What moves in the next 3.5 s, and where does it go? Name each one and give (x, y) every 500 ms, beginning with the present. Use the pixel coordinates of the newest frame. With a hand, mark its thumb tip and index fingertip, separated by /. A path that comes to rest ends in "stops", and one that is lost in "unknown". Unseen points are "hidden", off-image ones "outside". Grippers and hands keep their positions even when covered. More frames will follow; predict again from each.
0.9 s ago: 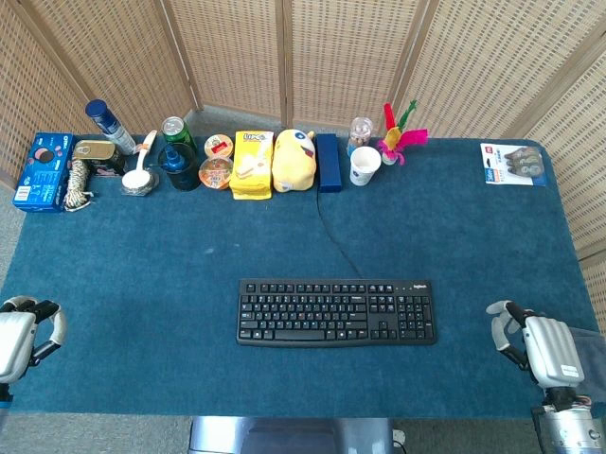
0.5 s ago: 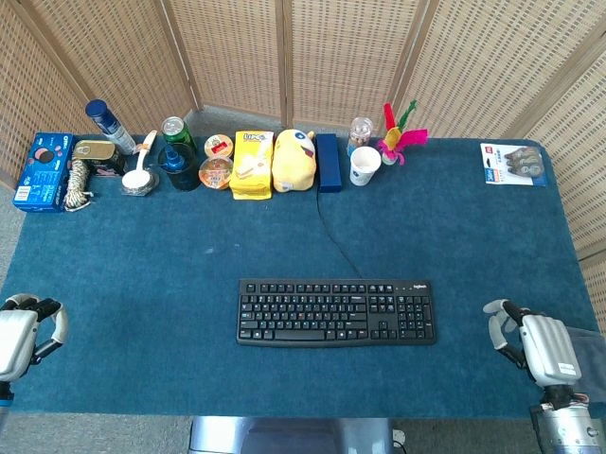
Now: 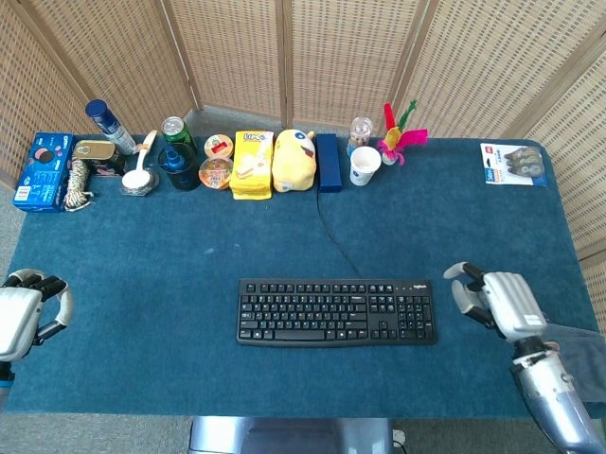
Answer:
left robot hand: (66, 291)/(59, 295) (75, 286)/(67, 291) (80, 286)/(72, 291) (81, 287)/(73, 292) (80, 287)/(72, 293) (78, 287)/(70, 293) stops
right robot hand: (455, 283)/(445, 276) (423, 274)/(419, 283) (426, 290)/(425, 299) (427, 293)/(427, 302) (425, 291)/(426, 301) (424, 291)/(426, 301) (428, 289)/(429, 298) (443, 278)/(441, 287)

